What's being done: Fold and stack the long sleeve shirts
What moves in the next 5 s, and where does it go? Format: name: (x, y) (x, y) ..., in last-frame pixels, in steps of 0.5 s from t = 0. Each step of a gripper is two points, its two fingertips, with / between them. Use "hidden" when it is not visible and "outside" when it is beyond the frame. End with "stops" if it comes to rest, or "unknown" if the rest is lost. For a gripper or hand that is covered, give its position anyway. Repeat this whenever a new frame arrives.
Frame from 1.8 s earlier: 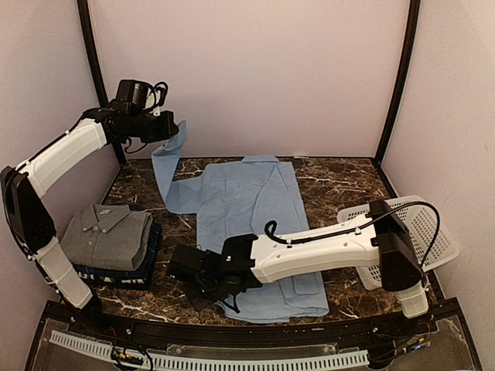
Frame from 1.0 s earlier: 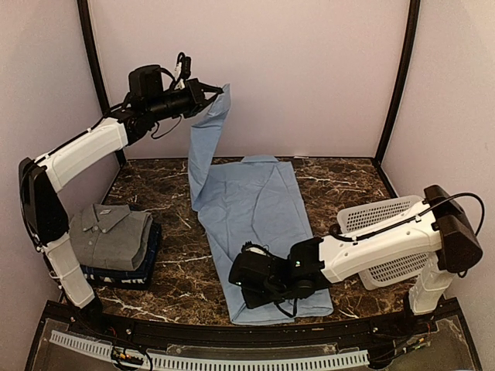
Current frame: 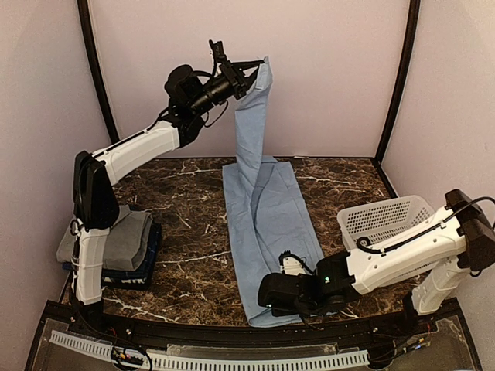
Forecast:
light blue long sleeve shirt: (269, 223) (271, 226) (272, 231) (274, 237) (275, 242) (275, 243) stops
robot's left gripper: (264, 65)/(264, 65) (275, 86)/(275, 86) (273, 65)/(273, 65) (285, 103)/(285, 102) (285, 145)/(285, 145) (282, 144)/(282, 144) (277, 173)/(277, 173) (269, 193)/(269, 193) stops
robot's right gripper: (280, 299)/(280, 299) (283, 304)/(283, 304) (284, 305)/(284, 305) (280, 304)/(289, 303) (273, 238)/(297, 238) (304, 161)/(323, 159) (292, 171)/(306, 155) (279, 201)/(286, 182) (271, 202)/(277, 190) (270, 205)/(277, 191) (266, 203)/(275, 187)

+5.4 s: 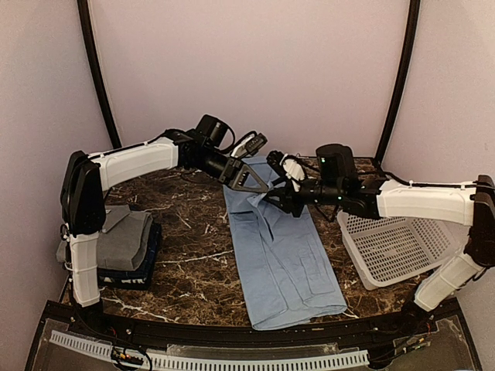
light blue long sleeve shirt: (275, 247) (275, 247) (277, 244) (278, 240) (278, 240) (258, 238) (244, 237) stops
robot's left gripper: (267, 191)/(267, 191) (267, 185)/(270, 184) (229, 180)/(236, 176) (232, 199)/(238, 195) (244, 225)/(250, 220) (224, 223)/(229, 219) (216, 215)/(222, 212) (235, 179)/(239, 175) (253, 189)/(256, 185) (253, 189)/(256, 185) (257, 184)/(259, 182)
robot's right gripper: (261, 198)/(266, 189) (271, 193)/(272, 193) (308, 165)/(308, 165) (321, 144)/(322, 144) (316, 147)/(316, 147) (312, 145)/(312, 145) (315, 139)/(315, 139) (321, 159)/(321, 159) (309, 135)/(309, 135) (296, 143)/(296, 143) (289, 135)/(289, 135)

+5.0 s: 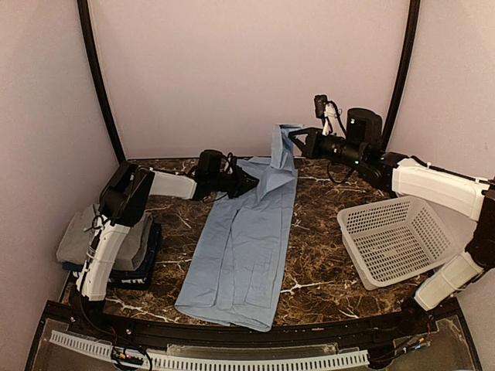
robot's left gripper: (258, 184)/(259, 182) (263, 190)/(265, 188) (262, 196)/(264, 194) (228, 182)/(230, 179) (199, 213)/(204, 208) (189, 233)/(196, 227) (180, 259)/(189, 256) (181, 268)/(189, 266) (187, 270)/(189, 270) (200, 263)/(200, 263) (201, 272)/(201, 272)
robot's right gripper: (289, 135)/(289, 135) (275, 134)/(276, 134) (267, 136)/(268, 136) (244, 178)/(244, 178) (219, 235)/(220, 234) (227, 236)/(233, 232) (247, 236)/(256, 233) (252, 232)/(260, 230) (256, 233)/(264, 231) (260, 233)/(267, 231) (265, 230)/(274, 229)

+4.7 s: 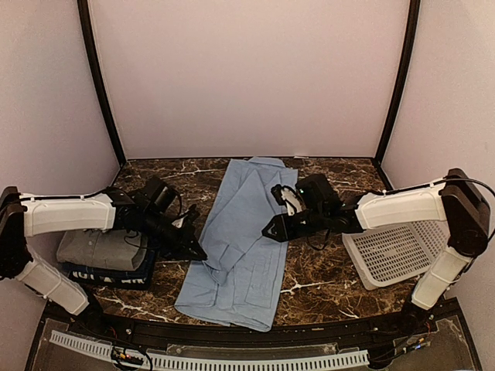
robot's left gripper: (205, 259)/(206, 259) (197, 277)/(198, 277) (195, 278)/(195, 278) (192, 277)/(196, 276) (189, 271)/(195, 270) (189, 254)/(195, 253) (190, 256)/(196, 255) (190, 262)/(196, 260) (193, 258)/(198, 256) (195, 253)/(200, 252) (195, 254)/(200, 252)
robot's right gripper: (263, 233)/(272, 231) (264, 229)/(273, 228) (260, 205)/(266, 205) (253, 189)/(255, 190) (256, 190)/(259, 191) (258, 190)/(260, 190) (265, 206)/(266, 206) (265, 203)/(266, 203) (248, 179)/(248, 179) (249, 178)/(250, 178) (252, 174)/(253, 176)

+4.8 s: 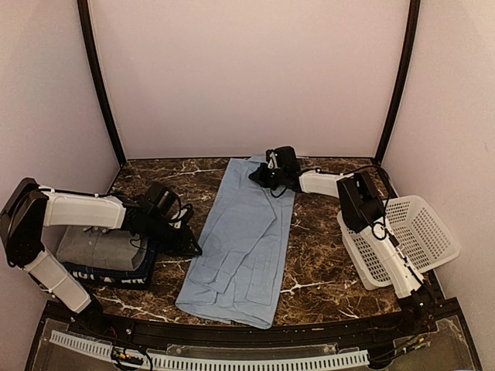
light blue long sleeve shirt: (241, 244) (244, 242) (244, 242) (248, 243) (251, 232) stops
robot's left gripper: (196, 254)/(201, 253) (187, 258)/(193, 256) (188, 267)/(193, 265) (198, 279)/(203, 278) (198, 276)/(204, 275) (199, 272)/(205, 271) (203, 264)/(209, 263) (213, 259)/(218, 257) (215, 278)/(219, 277) (200, 271)/(208, 268) (201, 278)/(209, 274)
robot's right gripper: (251, 177)/(252, 177) (253, 176)/(255, 178) (254, 177)/(257, 178) (263, 215)/(266, 216) (264, 202)/(267, 202) (268, 200)/(272, 200) (277, 244)/(283, 243) (291, 268)/(297, 268) (293, 276)/(302, 277) (294, 282)/(303, 283) (292, 284)/(300, 287)

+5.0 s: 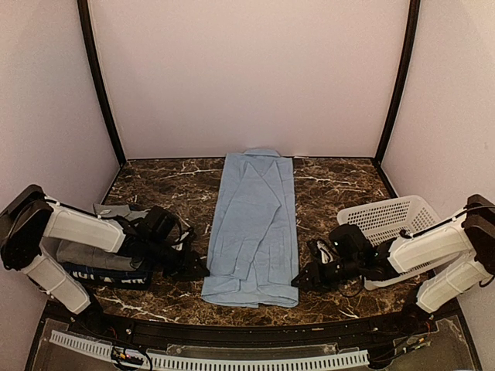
light blue long sleeve shirt: (253, 232) (253, 232) (253, 232) (252, 235) (252, 235) (252, 235) (249, 240) (246, 243) (247, 220) (249, 209) (251, 204)
robot's left gripper: (201, 278)/(209, 274) (209, 280)/(215, 277) (211, 283)/(213, 282) (207, 284)/(208, 283) (204, 286)/(211, 282) (210, 281)/(215, 278) (211, 283)/(211, 283) (208, 289)/(208, 289) (218, 240)/(218, 239) (221, 222)/(221, 222) (220, 218)/(220, 217)
robot's right gripper: (292, 284)/(300, 287) (290, 284)/(296, 286) (290, 282)/(291, 282) (292, 284)/(292, 284) (289, 284)/(289, 284) (289, 284)/(289, 284) (285, 279)/(285, 279) (278, 272)/(278, 272) (273, 228)/(273, 229) (279, 209)/(280, 209) (281, 205)/(281, 205)

